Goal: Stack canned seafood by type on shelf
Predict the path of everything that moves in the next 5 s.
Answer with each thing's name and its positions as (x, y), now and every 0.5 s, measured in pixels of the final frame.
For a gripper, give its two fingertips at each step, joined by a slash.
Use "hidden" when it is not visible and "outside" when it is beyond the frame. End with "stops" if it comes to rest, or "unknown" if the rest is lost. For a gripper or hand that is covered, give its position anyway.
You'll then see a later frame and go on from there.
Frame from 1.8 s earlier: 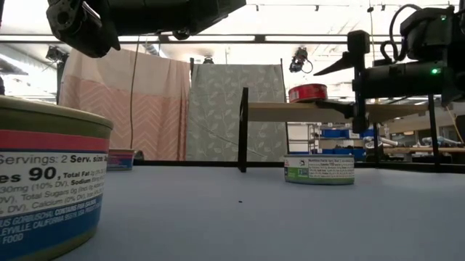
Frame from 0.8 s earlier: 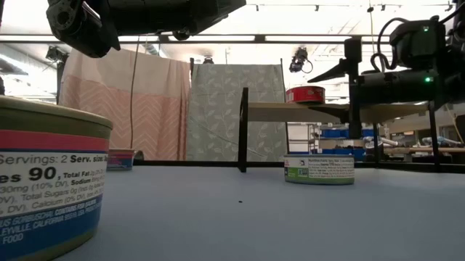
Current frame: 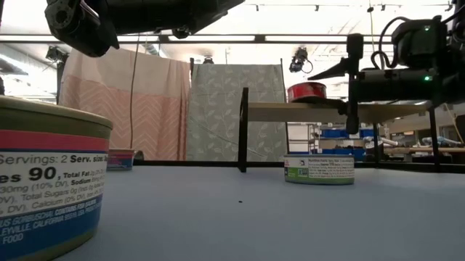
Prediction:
red tuna can: (307, 93) (307, 95) (307, 95) (307, 95) (307, 95) (307, 95) (307, 95) (304, 95) (298, 99) stops
robot's left gripper: (227, 9)/outside (227, 8)/outside (227, 8)/outside (227, 8)/outside (226, 9)/outside (226, 9)/outside (226, 9)/outside (229, 3)/outside outside (233, 3)/outside (233, 3)/outside
robot's right gripper: (307, 80)/(306, 99) (305, 84)/(305, 104) (305, 79)/(304, 98) (305, 78)/(304, 86) (305, 83)/(305, 85) (305, 86)/(305, 87) (305, 88)/(305, 89) (305, 73)/(305, 74) (308, 25)/(307, 26) (320, 72)/(320, 73) (377, 85)/(376, 85)

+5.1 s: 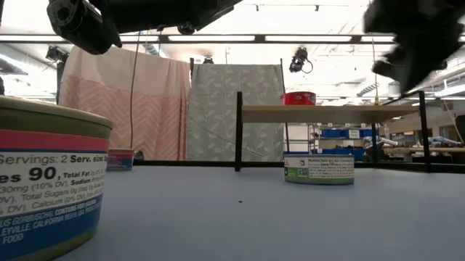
robot's right gripper: (406, 98)/(406, 99) outside outside outside outside outside outside outside outside outside outside

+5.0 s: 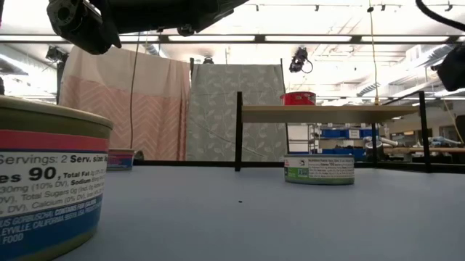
red tuna can: hidden hidden hidden (438, 172) (431, 171) (393, 156) (370, 150) stops
robot's right gripper: outside outside (432, 161)/(432, 161) (401, 158)/(401, 158) (398, 161)/(398, 161) (376, 166)/(376, 166) (378, 169)/(378, 169) (430, 180)/(425, 181) (399, 123)/(391, 130) (388, 76)/(378, 88) (315, 36)/(312, 48)

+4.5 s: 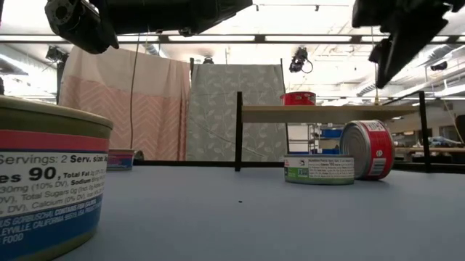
robot's left gripper: (236, 10)/outside (236, 8)/outside (237, 9)/outside (238, 10)/(253, 1) (238, 10)/(253, 1) (238, 10)/(253, 1) (238, 10)/(253, 2) (238, 10)/(253, 2) (237, 9)/(253, 5) (236, 12)/(252, 13) (219, 6)/(241, 9)
robot's right gripper: (388, 76)/(378, 88) (315, 36)/(312, 48) (333, 44)/(332, 60) (371, 107)/(365, 110) (370, 99)/(367, 109) (367, 99)/(348, 95) (360, 92)/(354, 88) (330, 53)/(346, 58) (324, 93)/(344, 96) (340, 93)/(361, 96) (359, 85)/(380, 84)

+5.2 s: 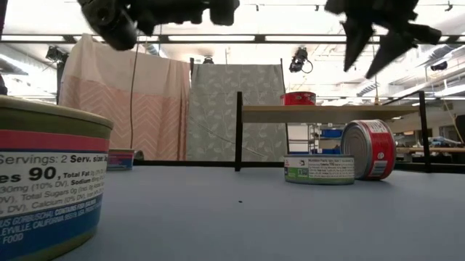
red tuna can: (368, 150) (368, 150) (369, 150) (369, 150) (369, 150) (370, 150) (360, 150) (355, 150) (359, 135) (357, 72) (341, 57)
robot's left gripper: (215, 0)/(239, 3) outside outside outside outside outside outside outside outside outside outside
robot's right gripper: (345, 72)/(367, 78) (331, 30)/(355, 51) (353, 39)/(379, 60) (355, 92)/(383, 111) (359, 112)/(385, 129) (350, 116)/(375, 130) (339, 131)/(362, 145) (346, 128)/(360, 136) (350, 110)/(361, 118) (354, 50)/(360, 57) (332, 30)/(335, 34)

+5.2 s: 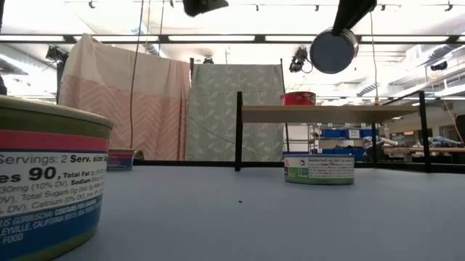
red tuna can: (334, 51) (324, 52) (313, 52) (304, 71) (299, 78) (298, 80) (297, 83) (297, 85) stops
robot's left gripper: (228, 4)/outside (207, 39)/(221, 11) (201, 50)/(201, 12) (197, 48)/(192, 8) (197, 46)/(191, 5) (197, 46)/(191, 5) (197, 46)/(191, 5) (197, 46)/(191, 5) (197, 46)/(191, 5) (196, 46)/(191, 6) (190, 28)/outside
robot's right gripper: (335, 36)/(337, 38) (326, 34)/(327, 37) (319, 41)/(319, 42) (311, 63)/(308, 63) (302, 72)/(300, 70) (302, 73)/(300, 71) (301, 80)/(299, 77) (305, 83)/(301, 81) (313, 82)/(309, 80) (293, 44)/(295, 47) (263, 34)/(263, 35)

